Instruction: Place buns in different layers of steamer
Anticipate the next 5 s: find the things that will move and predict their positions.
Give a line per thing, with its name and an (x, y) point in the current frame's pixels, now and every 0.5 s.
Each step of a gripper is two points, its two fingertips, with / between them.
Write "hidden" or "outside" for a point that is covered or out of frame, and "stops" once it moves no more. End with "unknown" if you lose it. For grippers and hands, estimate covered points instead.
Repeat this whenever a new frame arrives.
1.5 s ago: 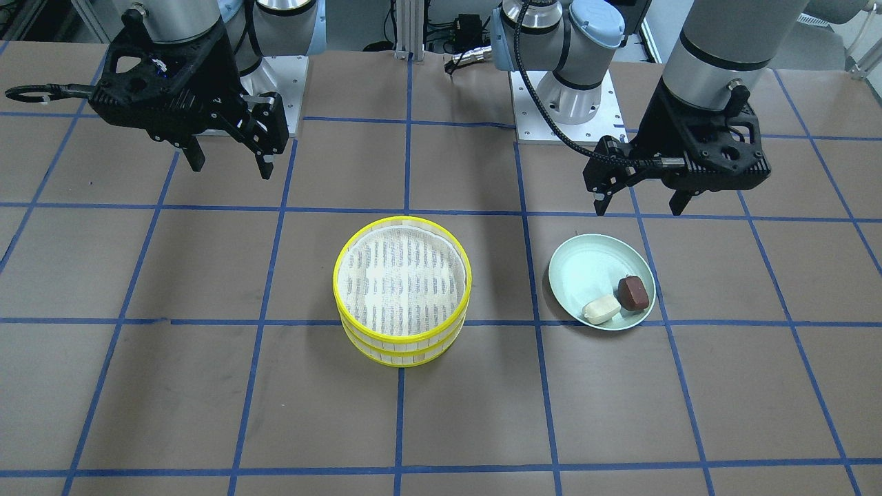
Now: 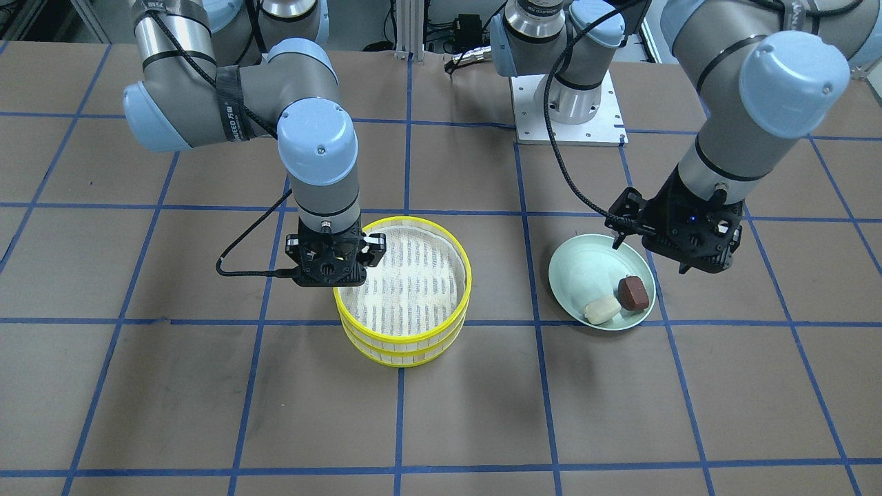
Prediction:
yellow-rimmed steamer layer: (402, 282) (399, 278) (373, 265) (301, 233) (254, 207) (252, 195) (250, 182) (251, 181) (252, 182) (277, 200) (346, 251)
white bun: (601, 309) (601, 309) (601, 309) (601, 309) (585, 308) (543, 305) (501, 302) (462, 299) (423, 296) (398, 293) hidden
robot's left gripper: (677, 267)/(617, 245) (659, 307)/(613, 274) (631, 324)/(596, 287) (611, 312)/(595, 295) (611, 309)/(608, 306) (601, 306)/(598, 304) (511, 292)/(508, 291) (426, 282)/(424, 282) (423, 282)/(403, 279) (455, 285)/(403, 278) (574, 295)/(519, 294)
robot's right gripper: (356, 273)/(325, 273) (344, 279)/(337, 279) (305, 265)/(298, 265) (208, 233)/(200, 233) (168, 192)/(159, 192) (167, 184)/(158, 185) (168, 178)/(160, 179) (168, 176)/(160, 177) (170, 175)/(162, 176) (186, 196)/(179, 197) (271, 248)/(264, 249)

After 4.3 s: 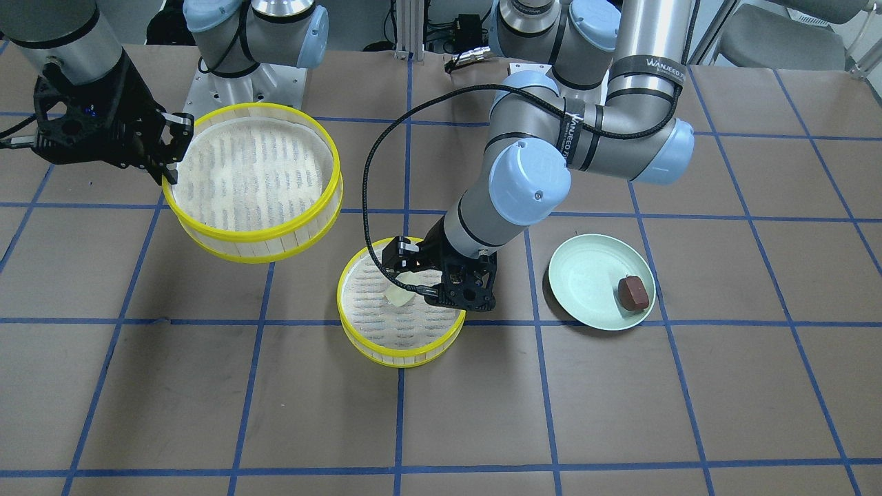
yellow-rimmed steamer layer: (254, 182) (322, 233) (362, 260) (384, 272) (404, 282) stops
brown bun: (633, 292) (633, 292) (633, 292) (633, 292) (633, 292) (632, 296) (630, 303) (590, 300) (503, 285) (420, 272) (387, 275)
robot's left gripper: (439, 282)/(394, 276) (529, 294)/(475, 290) (635, 294)/(582, 297) (662, 284)/(615, 287) (650, 287)/(607, 290) (638, 293)/(604, 296) (632, 304)/(623, 304) (605, 307)/(598, 308) (491, 283)/(486, 285) (415, 266)/(410, 267) (424, 261)/(391, 267)
robot's right gripper: (175, 182)/(167, 183) (236, 232)/(229, 233) (315, 269)/(309, 269) (334, 282)/(328, 282) (341, 283)/(333, 283) (349, 272)/(298, 272) (306, 182)/(232, 178) (294, 146)/(220, 140) (287, 152)/(214, 146) (287, 151)/(213, 146) (268, 157)/(194, 154)

